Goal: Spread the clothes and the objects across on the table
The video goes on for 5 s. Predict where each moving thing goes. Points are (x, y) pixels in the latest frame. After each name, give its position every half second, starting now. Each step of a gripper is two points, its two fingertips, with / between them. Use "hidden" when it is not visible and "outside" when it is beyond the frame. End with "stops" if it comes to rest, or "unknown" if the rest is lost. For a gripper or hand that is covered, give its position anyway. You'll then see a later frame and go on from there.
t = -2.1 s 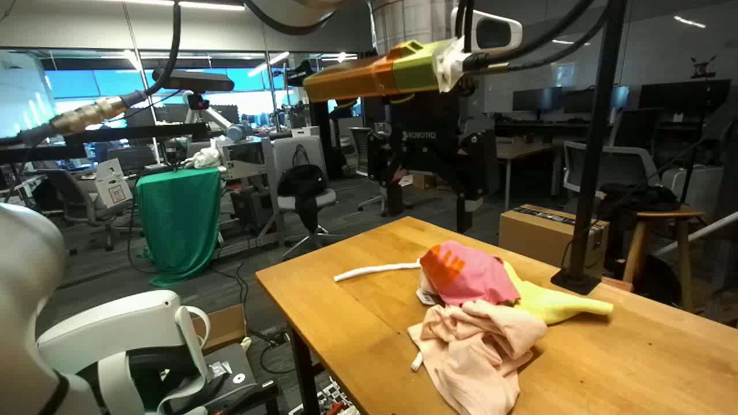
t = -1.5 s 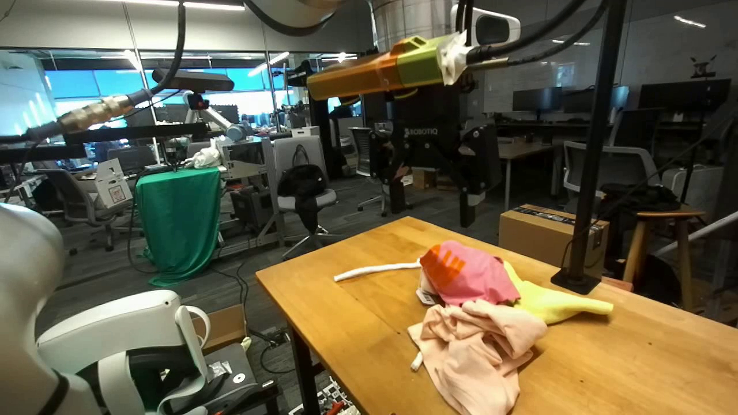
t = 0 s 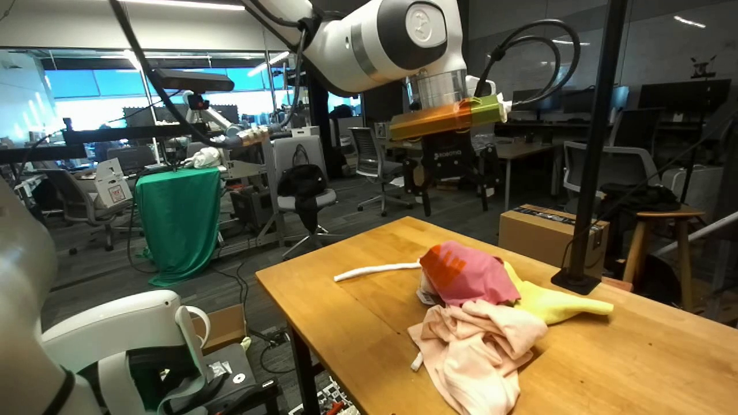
pink cloth with orange stripes: (469, 274) (469, 274) (469, 274) (469, 274) (469, 275) (470, 277) (471, 277) (473, 274) (476, 269) (479, 264) (494, 241)
gripper: (485, 209)/(432, 215) (474, 223)/(426, 227) (455, 240)/(411, 241) (440, 249)/(398, 249) (438, 262)/(397, 262) (454, 271)/(413, 275) (465, 267)/(427, 275) (459, 273)/(443, 276) (456, 270)/(454, 271) (469, 242)/(467, 243) (491, 208)/(489, 209)

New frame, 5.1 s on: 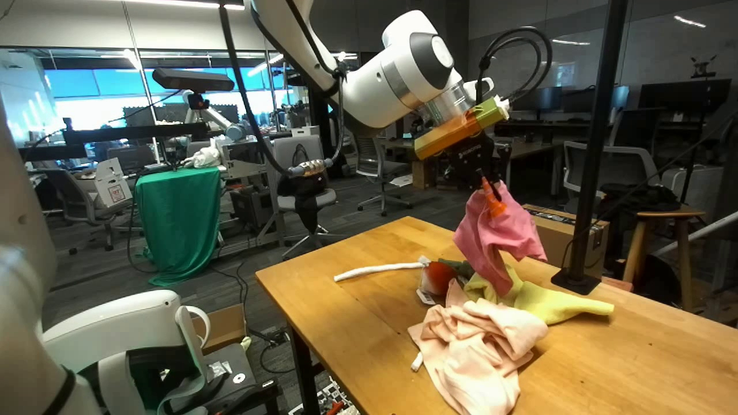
pink cloth with orange stripes: (498, 234) (526, 219) (568, 235) (628, 261) (693, 312) (719, 364) (731, 395) hidden hidden hidden hidden
gripper: (499, 199)/(496, 201) (526, 176)/(523, 178) (567, 187)/(563, 188) (621, 205)/(616, 207) (708, 246)/(700, 247) outside outside outside outside (668, 287)/(577, 285) (545, 261)/(483, 259)

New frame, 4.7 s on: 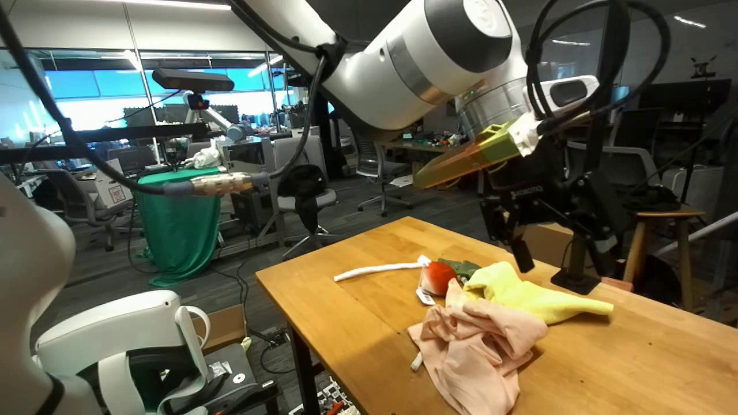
gripper: (612, 273)/(536, 272) (527, 259)/(468, 256) (486, 258)/(434, 251) (454, 258)/(408, 247) (439, 264)/(397, 255) (440, 262)/(401, 255) (438, 268)/(401, 261) (441, 270)/(404, 265) (447, 273)/(410, 271) (444, 275)/(417, 275) (437, 276)/(430, 276)

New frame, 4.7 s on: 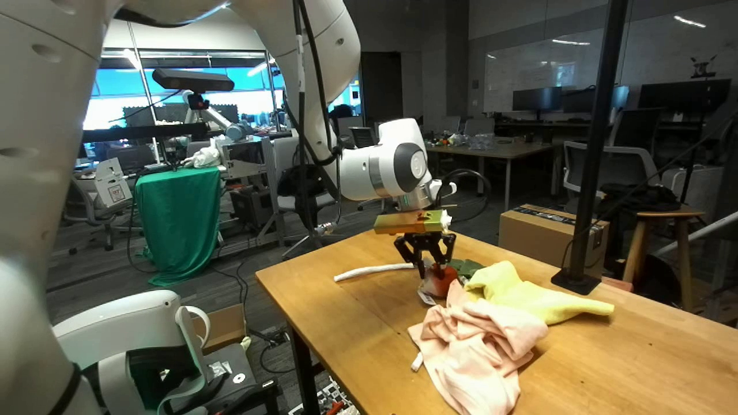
red plush radish with green leaves: (447, 278) (460, 263) (472, 247) (489, 231) (526, 207) (582, 204) (650, 207) (710, 215) (733, 221) hidden (730, 389)
gripper: (442, 276)/(424, 276) (435, 275)/(433, 275) (447, 260)/(444, 261) (471, 225)/(469, 225) (507, 203)/(504, 204) (555, 199)/(552, 200) (622, 205)/(618, 206) (689, 211)/(683, 213) outside outside outside

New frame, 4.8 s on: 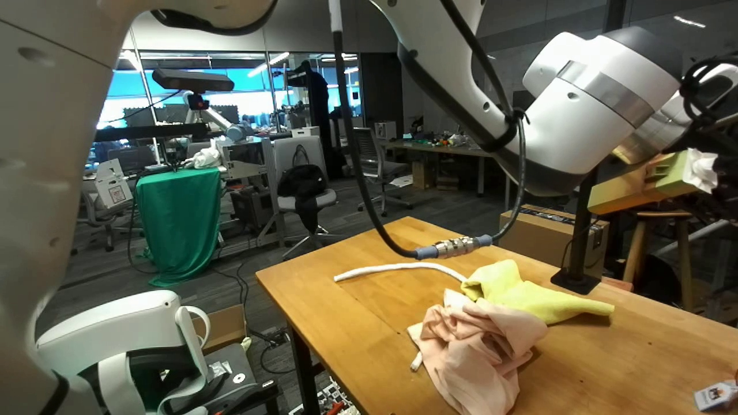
gripper: outside outside/(725, 234) (662, 268)/(598, 271) (605, 282)/(548, 284) (568, 276)/(514, 272) (548, 270)/(496, 266) (511, 270)/(464, 260) (482, 267)/(439, 254) (469, 279)/(426, 265) (456, 280)/(415, 268) (459, 281)/(417, 273)

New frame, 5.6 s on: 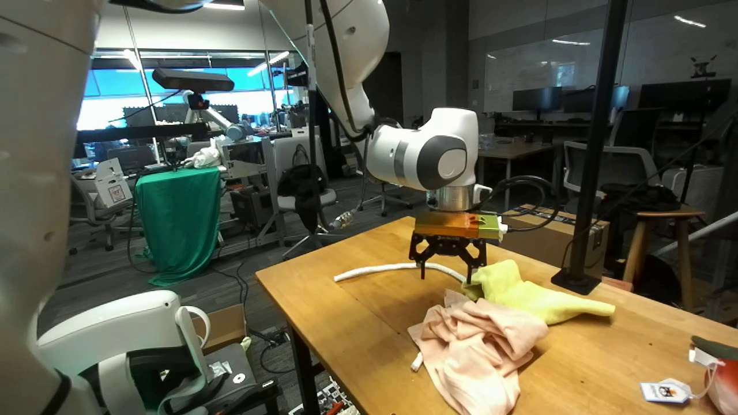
yellow cloth: (527, 294) (527, 294) (527, 294) (528, 296) (529, 296) (531, 297) (533, 298) (534, 295) (535, 287) (536, 278) (534, 261)
gripper: (467, 281)/(425, 277) (475, 279)/(433, 278) (487, 281)/(445, 282) (507, 283)/(464, 287) (512, 285)/(470, 289) (513, 288)/(474, 292) (504, 294)/(488, 295) (499, 288)/(497, 288) (504, 265)/(502, 265) (513, 244)/(511, 245) (522, 216)/(520, 217)

